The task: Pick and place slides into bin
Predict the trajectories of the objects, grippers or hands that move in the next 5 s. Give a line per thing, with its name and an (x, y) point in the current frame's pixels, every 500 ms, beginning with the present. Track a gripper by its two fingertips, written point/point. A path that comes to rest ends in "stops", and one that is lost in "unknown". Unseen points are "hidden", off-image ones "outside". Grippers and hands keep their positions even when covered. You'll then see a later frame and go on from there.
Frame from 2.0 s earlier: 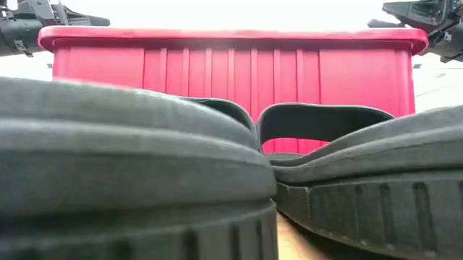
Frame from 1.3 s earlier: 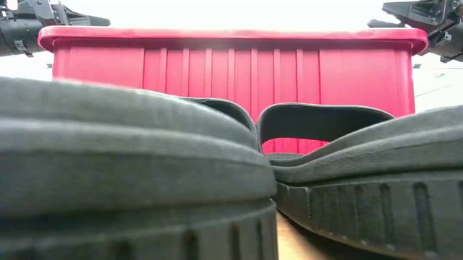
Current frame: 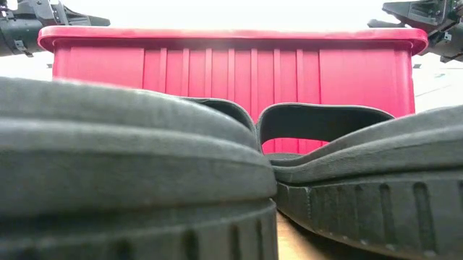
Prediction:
left gripper: (110, 22)/(107, 25) (110, 22)/(107, 25) (110, 22)/(107, 25) (110, 22)/(107, 25) (110, 22)/(107, 25) (110, 22)/(107, 25) (110, 22)/(107, 25) (110, 22)/(107, 25) (110, 22)/(107, 25) (108, 19)/(106, 23) (103, 11)/(103, 19)

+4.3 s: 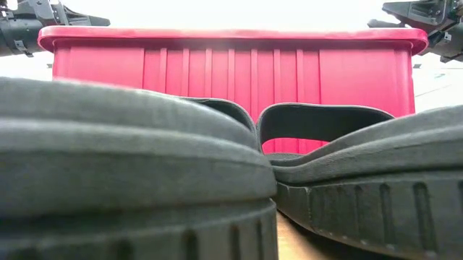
left gripper: (110, 22)/(107, 25) (105, 14)/(104, 21) (101, 6)/(102, 16) (97, 0)/(100, 12) (98, 2)/(100, 8) (99, 3)/(101, 5) outside outside outside outside outside
right gripper: (383, 7)/(367, 24) (383, 7)/(368, 24) (383, 6)/(368, 23) (384, 7)/(370, 24) (392, 11)/(381, 27) (400, 16)/(392, 30) (383, 6)/(385, 9) (396, 5)/(401, 2) (428, 10)/(433, 3) (431, 9)/(435, 3) (434, 9)/(438, 3)

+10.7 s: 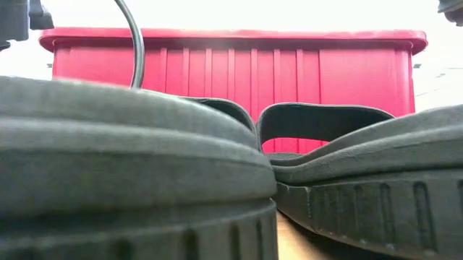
black slide sandal: hidden hidden hidden (4, 64) (74, 12) hidden (170, 6) (166, 14) (167, 34) (166, 55) hidden
left gripper: outside outside outside outside outside outside outside outside outside (150, 56)/(158, 53) (150, 77)/(158, 74)
right gripper: (438, 12)/(441, 4) (438, 12)/(441, 5) (439, 12)/(441, 5) (439, 12)/(441, 5) (439, 12)/(441, 5) (439, 12)/(441, 5) (421, 12)/(423, 7) (330, 11)/(334, 13) (305, 6)/(308, 3) (304, 11)/(303, 3) (306, 15)/(302, 7)

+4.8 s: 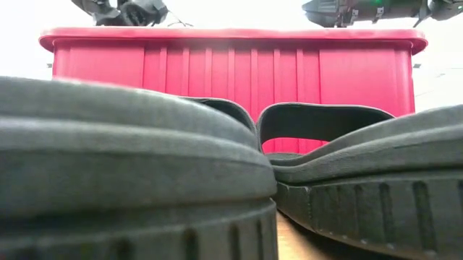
red plastic bin: (233, 98) (227, 98) (221, 98) stops
left gripper: (150, 72)/(158, 69) (150, 84)/(158, 81) (150, 96)/(158, 93) (150, 103)/(158, 100) (148, 97)/(161, 93) (142, 87)/(164, 81) (142, 92)/(165, 86) (143, 102)/(166, 96) (144, 100)/(167, 94) (146, 94)/(167, 89) (149, 79)/(168, 74)

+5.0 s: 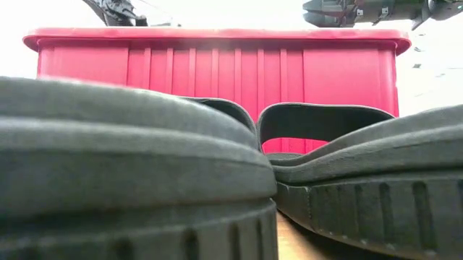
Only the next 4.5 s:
left gripper: (149, 79)/(168, 74) (159, 53)/(172, 49) (165, 34)/(172, 30) outside outside outside outside (71, 6)/(28, 0) (49, 49)/(6, 51) (54, 94)/(22, 97)
right gripper: (304, 15)/(302, 6) (304, 13)/(302, 4) (302, 6)/(302, 1) (305, 1)/(308, 0) outside outside outside outside outside outside

